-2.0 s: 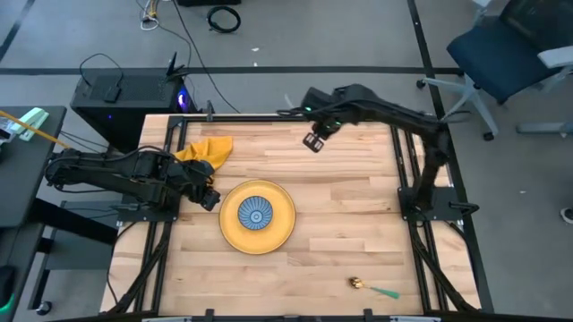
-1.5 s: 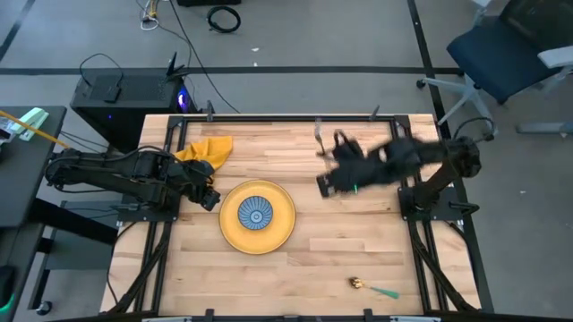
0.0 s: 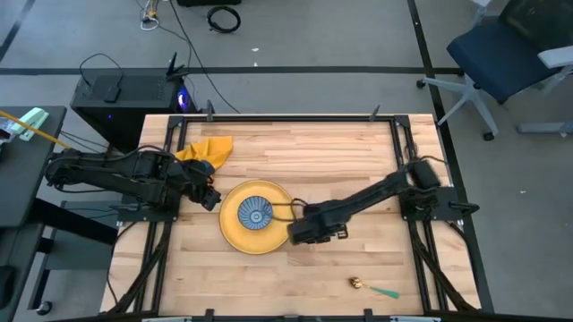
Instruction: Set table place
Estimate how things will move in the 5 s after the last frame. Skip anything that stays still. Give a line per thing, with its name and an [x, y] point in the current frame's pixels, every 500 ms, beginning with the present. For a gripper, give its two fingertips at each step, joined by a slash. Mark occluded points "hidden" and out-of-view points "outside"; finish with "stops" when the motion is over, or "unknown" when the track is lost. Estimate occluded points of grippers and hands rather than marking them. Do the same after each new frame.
robot's right gripper: [312, 238]/[315, 238] [321, 232]/[324, 232] [312, 230]/[314, 230] [309, 230]/[313, 229] [305, 230]/[309, 230] [304, 231]/[310, 231] [303, 230]/[309, 230] [311, 212]/[317, 211] [315, 205]/[316, 205] [315, 218]/[315, 218] [312, 220]/[312, 220]

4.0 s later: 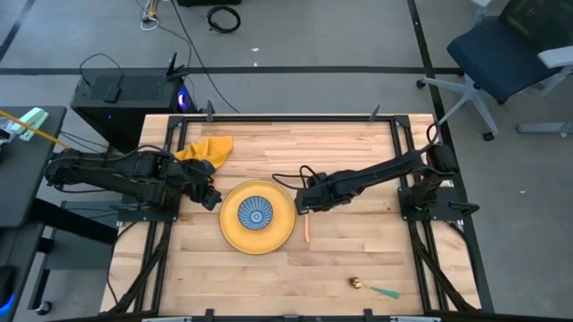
robot's right gripper: [315, 205]/[316, 205] [315, 218]/[315, 218] [312, 220]/[312, 220] [309, 219]/[309, 219] [305, 219]/[305, 219] [302, 222]/[304, 222] [316, 256]/[318, 254] [360, 269]/[360, 267] [405, 295]/[405, 294] [396, 291]/[396, 290] [381, 286]/[384, 280]

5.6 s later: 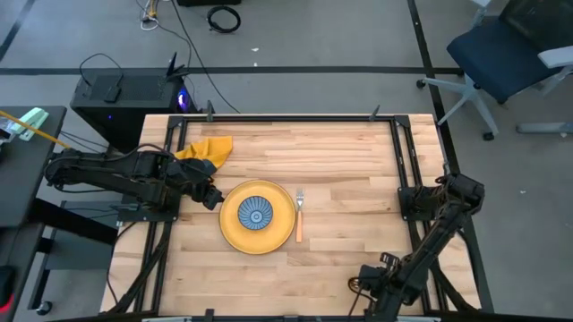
gold spoon with green handle: [373, 288] [373, 288] hidden hidden hidden hidden [302, 139] [286, 174] [269, 209] [270, 213] [271, 217]
robot's right gripper: [375, 291]/[377, 284] [374, 293]/[376, 285] [374, 291]/[375, 284] [374, 288]/[375, 284] [372, 288]/[372, 287] [347, 253]/[347, 253] [305, 145]/[305, 145] [274, 172]/[274, 172] [269, 214]/[269, 214] [271, 217]/[271, 217] [272, 217]/[272, 217]

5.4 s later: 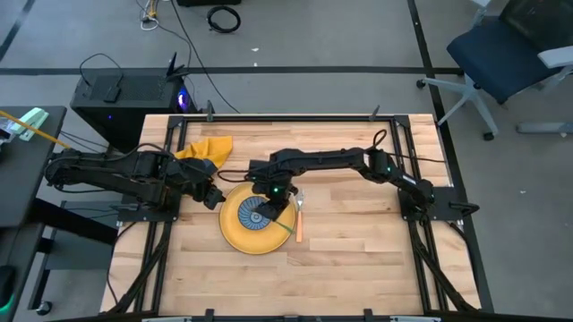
robot's right gripper: [275, 221]/[275, 221] [269, 219]/[269, 219] [267, 219]/[267, 219] [267, 220]/[267, 220] [267, 220]/[267, 220] [266, 220]/[268, 219] [266, 219]/[268, 218] [281, 205]/[281, 203] [372, 245]/[369, 241] [371, 317]/[367, 313] [388, 175]/[383, 172]

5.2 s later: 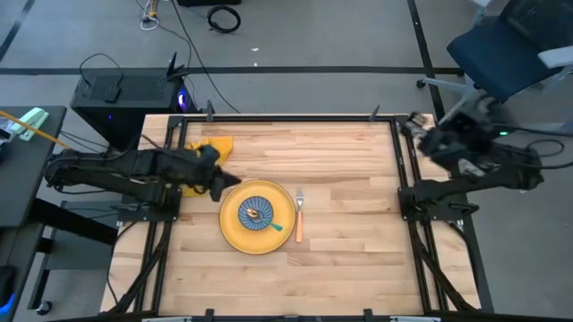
robot's left gripper: [239, 183]/[239, 183] [165, 123]/[165, 123] [119, 114]/[119, 114] [91, 113]/[91, 113] [72, 114]/[72, 114] [75, 115]/[75, 115] [112, 128]/[112, 128] [166, 146]/[166, 146] [203, 167]/[203, 167] [219, 180]/[219, 180] [222, 184]/[222, 184]
robot's right gripper: [426, 158]/[421, 155] [468, 157]/[463, 153] [496, 149]/[492, 145] [523, 148]/[518, 143] [538, 142]/[534, 138] [519, 137]/[514, 133] [443, 158]/[439, 155] [419, 170]/[416, 167] [412, 174]/[409, 172] [369, 198]/[368, 196] [362, 201]/[361, 199]

